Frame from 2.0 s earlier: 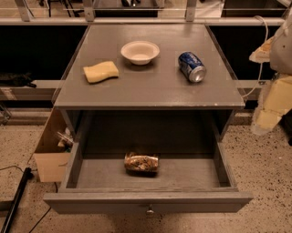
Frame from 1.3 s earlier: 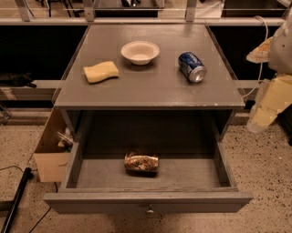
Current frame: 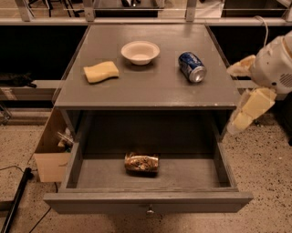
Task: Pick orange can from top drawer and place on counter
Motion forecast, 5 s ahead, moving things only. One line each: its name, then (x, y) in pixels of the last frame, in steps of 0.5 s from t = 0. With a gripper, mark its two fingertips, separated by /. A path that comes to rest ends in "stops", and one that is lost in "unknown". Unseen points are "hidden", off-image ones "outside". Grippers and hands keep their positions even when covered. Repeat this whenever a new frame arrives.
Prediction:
robot gripper: (232, 132)/(228, 71) (237, 153)/(232, 96) (239, 177)/(233, 119) (227, 177)/(222, 122) (215, 177)/(210, 126) (201, 191)/(196, 144) (190, 201)/(184, 158) (184, 188)/(180, 147) (183, 184)/(180, 145) (185, 184)/(182, 145) (187, 182)/(186, 144)

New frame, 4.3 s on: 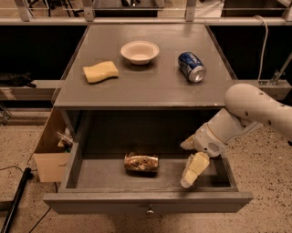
robot gripper: (185, 185)/(181, 146) (186, 183)/(185, 145) (188, 181)/(188, 144) (185, 176)/(189, 140) (170, 162)/(176, 125) (158, 153)/(166, 115) (158, 157)/(166, 119) (156, 163)/(163, 124) (156, 165)/(162, 126) (155, 169)/(160, 128) (146, 173)/(151, 133)

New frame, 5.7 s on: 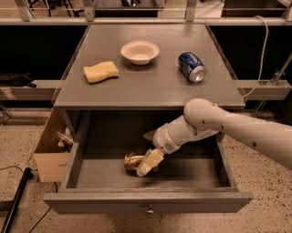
orange can: (142, 163) (142, 163) (142, 163) (141, 163) (141, 163) (141, 163) (141, 164) (143, 155) (147, 152) (151, 148) (153, 147)
robot gripper: (140, 174)/(144, 136) (141, 180)/(145, 142) (140, 178)/(143, 147) (138, 173)/(141, 151) (138, 173)/(140, 153) (138, 173)/(139, 155) (138, 173)/(139, 155) (141, 165)/(142, 146) (146, 161)/(146, 142) (151, 158)/(150, 138) (153, 157)/(151, 137)

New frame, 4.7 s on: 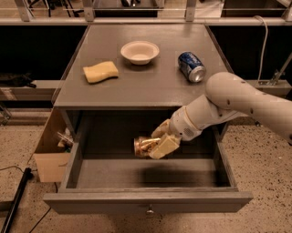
orange can: (153, 147) (153, 148) (154, 148) (153, 129) (152, 130) (153, 133) (158, 141) (155, 137) (148, 125) (144, 118) (150, 136)
robot gripper: (152, 157)/(151, 137) (153, 157)/(151, 137) (153, 157)/(151, 137) (152, 139)/(150, 118) (151, 140)/(149, 119) (152, 143)/(150, 122) (156, 152)/(154, 130) (154, 147)/(152, 126) (149, 135)/(145, 115) (145, 128)/(141, 108) (151, 147)/(147, 125)

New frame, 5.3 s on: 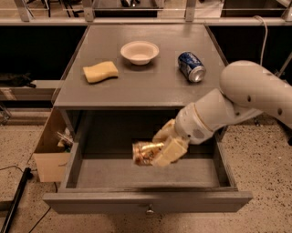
orange can: (156, 153) (154, 150) (144, 132) (142, 109) (139, 87) (141, 66) (153, 49) (152, 51) (149, 51) (145, 48) (141, 45)
robot gripper: (156, 165)/(152, 141) (154, 161)/(151, 138) (144, 142)/(142, 121) (140, 121)/(140, 99) (137, 99)/(139, 77) (138, 78)/(142, 57) (149, 61)/(153, 41) (148, 64)/(151, 44) (145, 63)/(148, 43) (142, 59)/(144, 40) (139, 56)/(141, 38)

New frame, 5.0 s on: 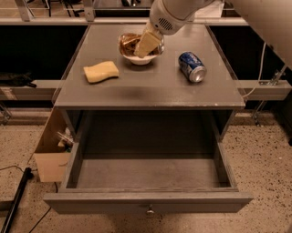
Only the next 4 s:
orange can: (141, 45) (149, 53) (152, 63) (151, 69) (147, 70) (145, 70) (146, 74) (147, 74) (147, 72)
robot gripper: (139, 56)/(141, 38) (146, 64)/(148, 46) (149, 73)/(151, 55) (149, 79)/(150, 61) (145, 80)/(146, 62) (143, 79)/(145, 62) (144, 84)/(146, 66) (144, 83)/(146, 66) (145, 81)/(147, 64)

